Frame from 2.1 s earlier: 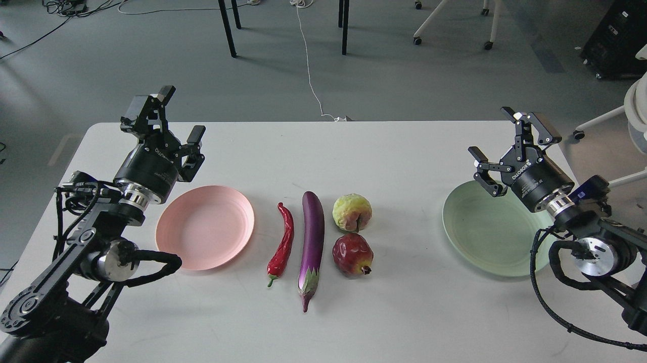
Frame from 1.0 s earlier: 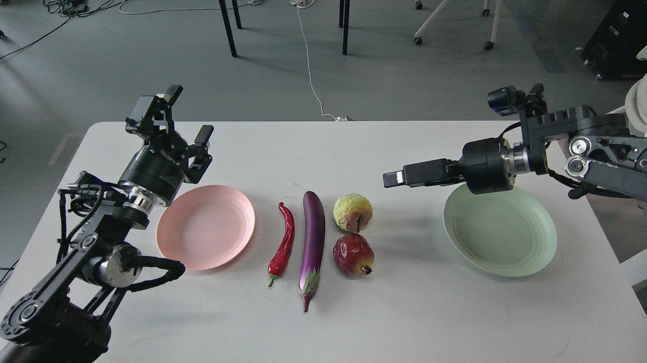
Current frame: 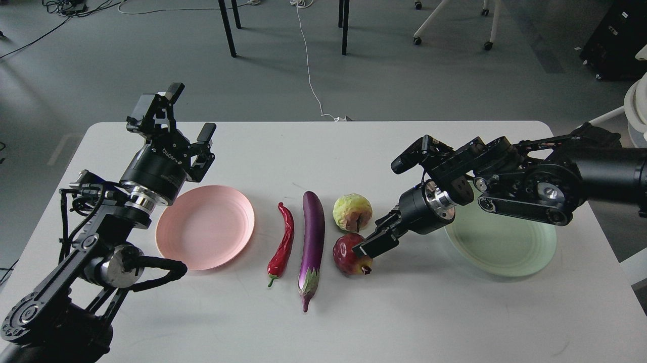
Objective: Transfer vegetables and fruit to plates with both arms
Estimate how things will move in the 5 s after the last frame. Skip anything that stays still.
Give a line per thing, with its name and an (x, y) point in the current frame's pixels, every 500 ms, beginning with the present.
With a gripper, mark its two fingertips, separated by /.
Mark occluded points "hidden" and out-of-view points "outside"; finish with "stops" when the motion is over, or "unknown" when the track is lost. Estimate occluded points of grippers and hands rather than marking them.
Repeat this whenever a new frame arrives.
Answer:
dark red pomegranate: (353, 254) (353, 254) (358, 252) (418, 223) (525, 230) stops
yellow-green peach: (352, 213) (352, 213) (352, 213) (352, 213) (352, 213) (352, 213) (352, 213) (351, 213) (348, 215) (360, 210) (467, 177)
robot's right gripper: (355, 254)/(377, 230) (342, 260)/(362, 238) (352, 262)/(362, 251) (446, 220)/(456, 205) (524, 239)/(539, 219) (504, 237)/(525, 209) (385, 197)/(404, 168) (347, 221)/(365, 193) (346, 223)/(361, 201) (351, 216)/(362, 200) (472, 183)/(486, 167)

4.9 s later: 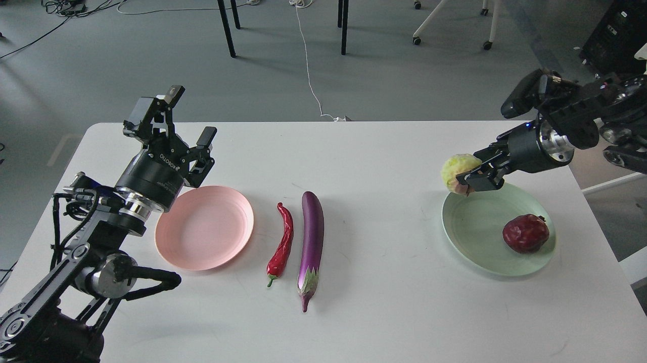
dark red pomegranate: (526, 233) (536, 241) stops
yellow-green peach: (462, 173) (505, 211) (498, 211) stops
robot's left gripper: (184, 89)/(216, 127) (190, 91)/(222, 129) (188, 89)/(220, 127) (180, 63)/(209, 102) (287, 157)/(270, 169) (344, 131)/(307, 131) (369, 128)/(336, 101) (368, 216)/(329, 202) (374, 243)/(335, 235) (355, 230)/(316, 224) (335, 237)/(298, 232)
robot's right gripper: (456, 179)/(469, 163) (505, 219)/(524, 199) (487, 200)/(511, 175) (442, 89)/(452, 116) (482, 87)/(460, 129) (488, 96)/(467, 137) (489, 97)/(469, 138) (489, 101)/(469, 142) (502, 103)/(481, 143) (498, 106)/(477, 146) (499, 110)/(477, 150)

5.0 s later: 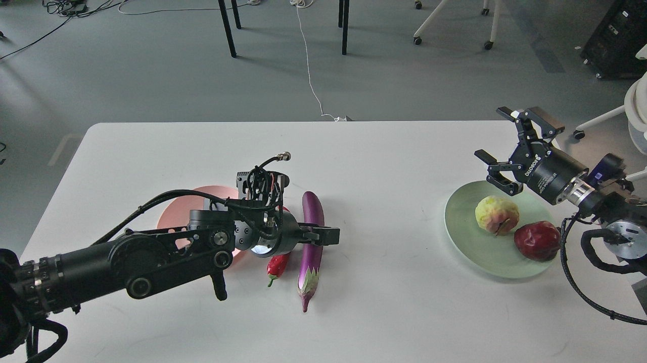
purple eggplant: (311, 249) (311, 249) (317, 247) (365, 233) (244, 162) (187, 198) (183, 216) (195, 230) (190, 231) (196, 231) (196, 231)
robot's left gripper: (336, 236)/(298, 232) (336, 243)/(300, 239) (323, 244)/(316, 243) (369, 229)/(362, 228) (254, 158)/(246, 157) (193, 191)/(184, 191) (190, 211)/(176, 211) (198, 221)/(165, 221) (248, 170)/(211, 170) (323, 233)/(288, 224) (313, 247)/(279, 239)
robot's right gripper: (499, 110)/(477, 150) (501, 109)/(480, 149) (503, 111)/(481, 151) (504, 108)/(482, 148) (504, 108)/(482, 147) (504, 109)/(481, 148) (504, 111)/(482, 151) (503, 113)/(481, 152) (504, 112)/(482, 151) (512, 112)/(490, 151) (512, 112)/(490, 151)

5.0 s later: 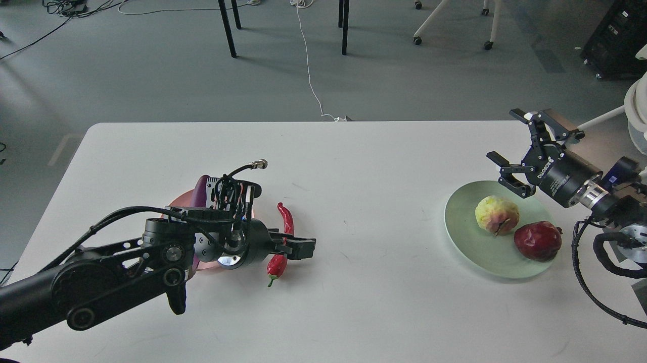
red chili pepper: (283, 245) (283, 245) (283, 245) (283, 245) (283, 245) (296, 242) (263, 186) (234, 219) (234, 225) stops
robot's left gripper: (313, 247)/(278, 239) (310, 246)/(275, 238) (309, 252)/(274, 244) (306, 257)/(272, 249) (302, 260)/(272, 253) (295, 259)/(290, 258) (275, 202)/(270, 201) (237, 235)/(229, 234) (252, 226)/(213, 226) (282, 77)/(258, 91) (204, 66)/(208, 100)

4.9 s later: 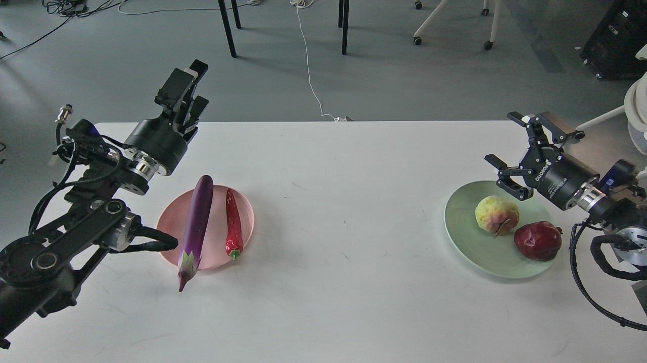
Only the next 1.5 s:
robot's left gripper: (207, 67)/(210, 100) (199, 52)/(203, 88) (181, 49)/(188, 86) (173, 79)/(190, 115)
robot's right gripper: (510, 115)/(488, 154) (510, 115)/(488, 154) (517, 107)/(494, 146) (511, 71)/(479, 111)

